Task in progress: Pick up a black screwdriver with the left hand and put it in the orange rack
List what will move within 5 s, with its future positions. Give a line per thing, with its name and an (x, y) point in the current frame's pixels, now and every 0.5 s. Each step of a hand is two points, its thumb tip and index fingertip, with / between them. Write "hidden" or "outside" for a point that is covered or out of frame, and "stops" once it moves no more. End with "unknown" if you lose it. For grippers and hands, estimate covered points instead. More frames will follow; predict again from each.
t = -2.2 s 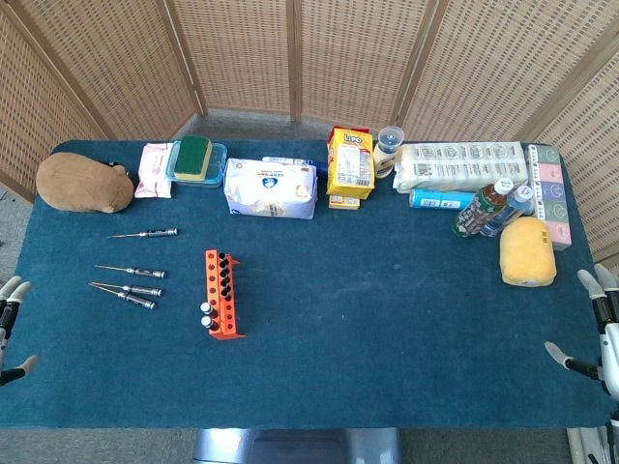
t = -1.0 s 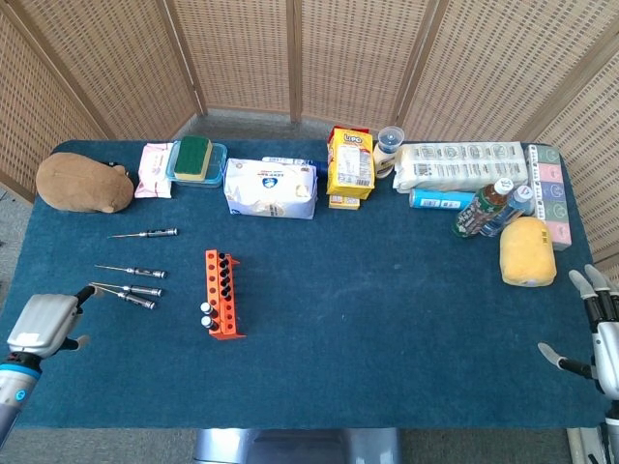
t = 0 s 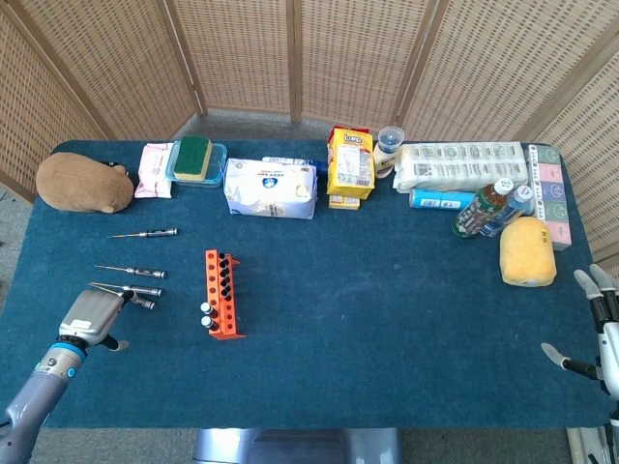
left hand: (128, 344)/(136, 298) (144, 348)/(153, 289) (146, 356)/(155, 297) (146, 361)/(156, 302) (139, 366)/(150, 307) (138, 362)/(149, 303) (144, 361)/(155, 304) (137, 365)/(147, 308) (118, 363)/(131, 309) (104, 343)/(129, 305) (119, 328)/(143, 302)

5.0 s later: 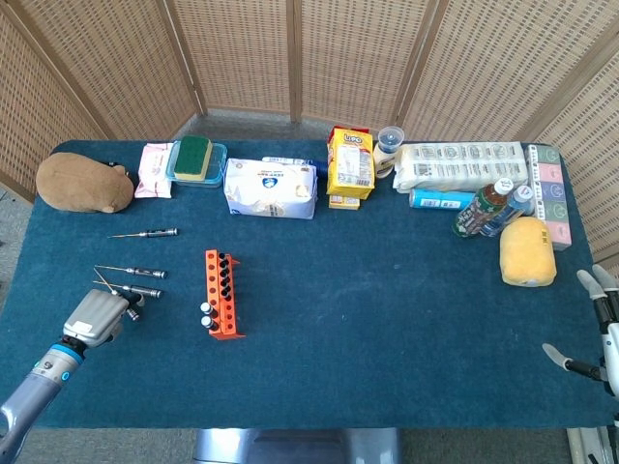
black screwdriver: (119, 297) (119, 297) (119, 297) (119, 297) (119, 297) (119, 297) (119, 297) (121, 295) (121, 294) (110, 296) (89, 300)
left hand: (119, 328)/(143, 302) (120, 325)/(140, 303) (121, 325)/(141, 302) (121, 325)/(142, 303) (120, 326)/(139, 304) (122, 321)/(139, 304) (126, 318)/(140, 306) (128, 316)/(139, 309) (127, 316)/(136, 312) (113, 316)/(122, 311) (86, 315)/(98, 305)

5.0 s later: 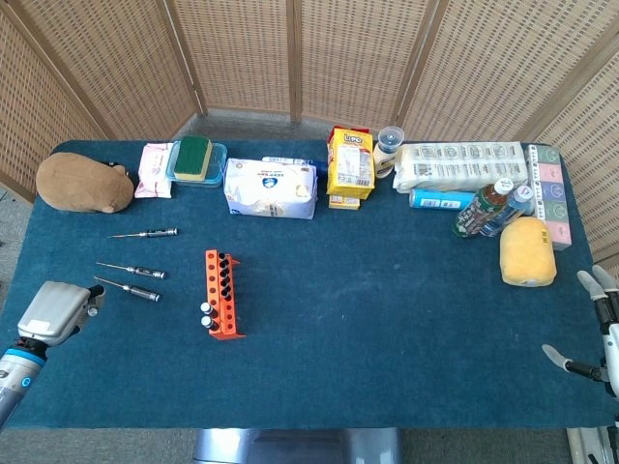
black screwdriver: (89, 300) (85, 293) (102, 293) (131, 289) (162, 283) (178, 291) (187, 298) (189, 302) (188, 301) (192, 300) (198, 297)
left hand: (86, 315)/(98, 305) (81, 304)/(94, 293) (93, 303)/(104, 291) (116, 299)/(128, 287) (144, 293)/(156, 280) (160, 299)/(170, 288) (169, 303)/(181, 292) (172, 306)/(184, 296) (171, 305)/(183, 295) (177, 305)/(188, 294) (184, 299)/(195, 290)

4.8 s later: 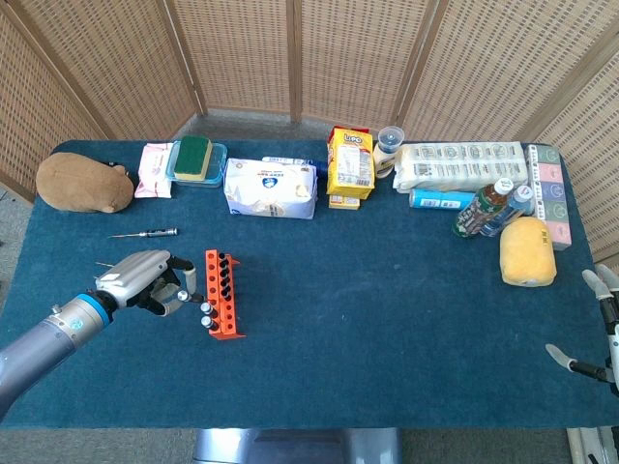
black screwdriver: (195, 299) (202, 295) (204, 297) (206, 299) (209, 294) (209, 294) (209, 294) (210, 295) stops
left hand: (181, 303)/(192, 292) (189, 295)/(200, 286) (192, 297)/(202, 287) (193, 299)/(204, 288) (195, 298)/(212, 278) (188, 298)/(206, 267) (181, 306)/(200, 269) (181, 315)/(201, 278) (183, 318)/(205, 281) (184, 313)/(207, 275) (199, 310)/(223, 271)

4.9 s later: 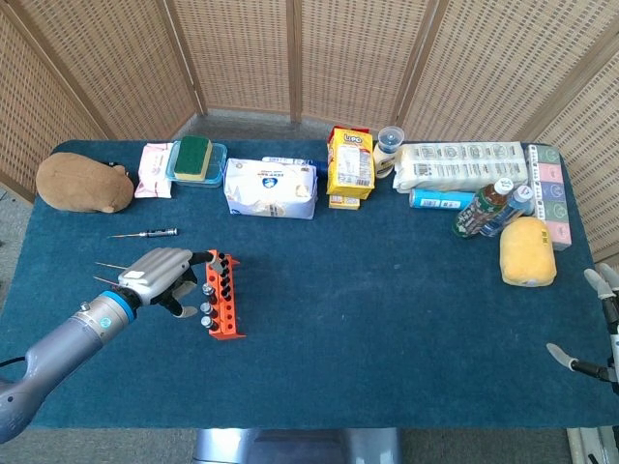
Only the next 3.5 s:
left hand: (196, 310)/(221, 272) (209, 307)/(227, 270) (231, 304)/(222, 281) (236, 301)/(223, 281) (232, 305)/(215, 285) (226, 302)/(209, 282) (181, 298)/(181, 245) (148, 297)/(161, 218)

